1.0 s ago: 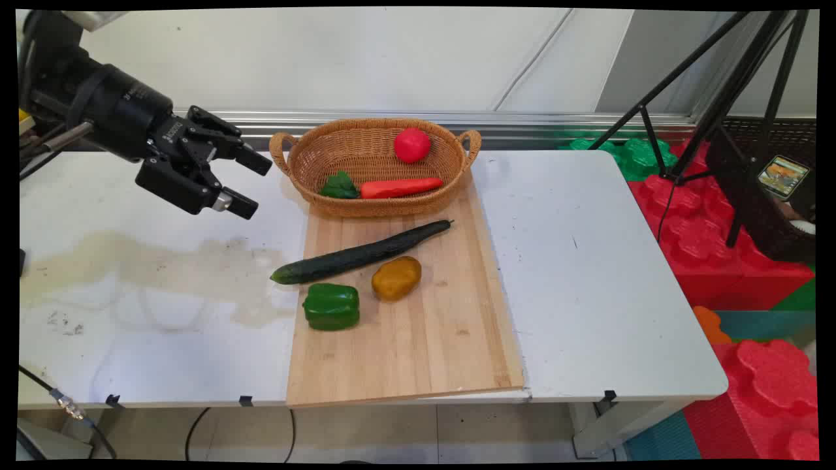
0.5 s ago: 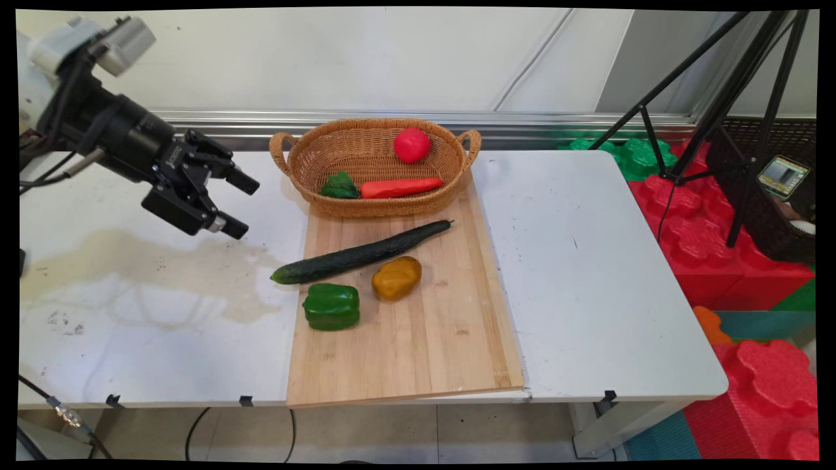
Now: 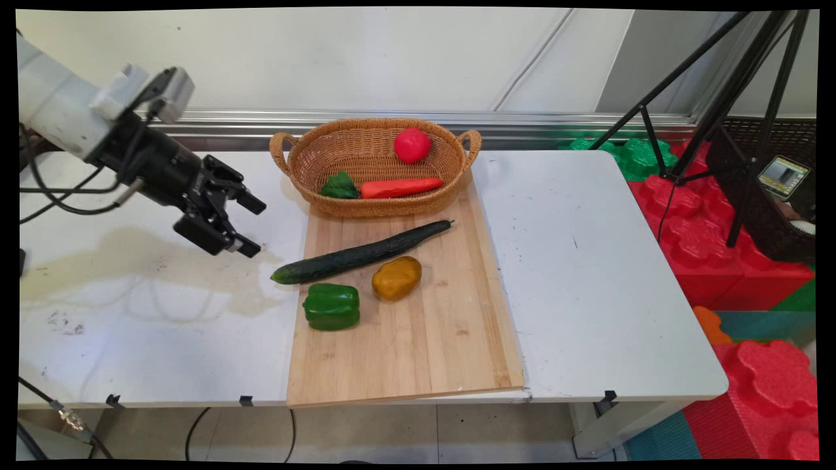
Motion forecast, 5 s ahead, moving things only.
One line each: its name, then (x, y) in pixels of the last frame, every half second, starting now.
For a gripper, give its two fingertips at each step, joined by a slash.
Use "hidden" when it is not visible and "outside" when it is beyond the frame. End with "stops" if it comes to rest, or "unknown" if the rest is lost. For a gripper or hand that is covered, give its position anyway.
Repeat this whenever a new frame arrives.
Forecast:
dark green cucumber: (361, 256) (361, 256) (361, 256) (361, 256) (362, 254) (363, 250) (362, 239) (356, 220) (347, 188) (345, 159) (351, 137)
black robot gripper: (256, 251)/(263, 208) (291, 257)/(290, 216) (322, 262)/(318, 224) (344, 268)/(338, 231) (356, 267)/(350, 240) (360, 261)/(354, 241) (359, 250)/(353, 231) (353, 231)/(348, 211) (341, 201)/(337, 180) (337, 172)/(333, 152) (343, 150)/(338, 131)

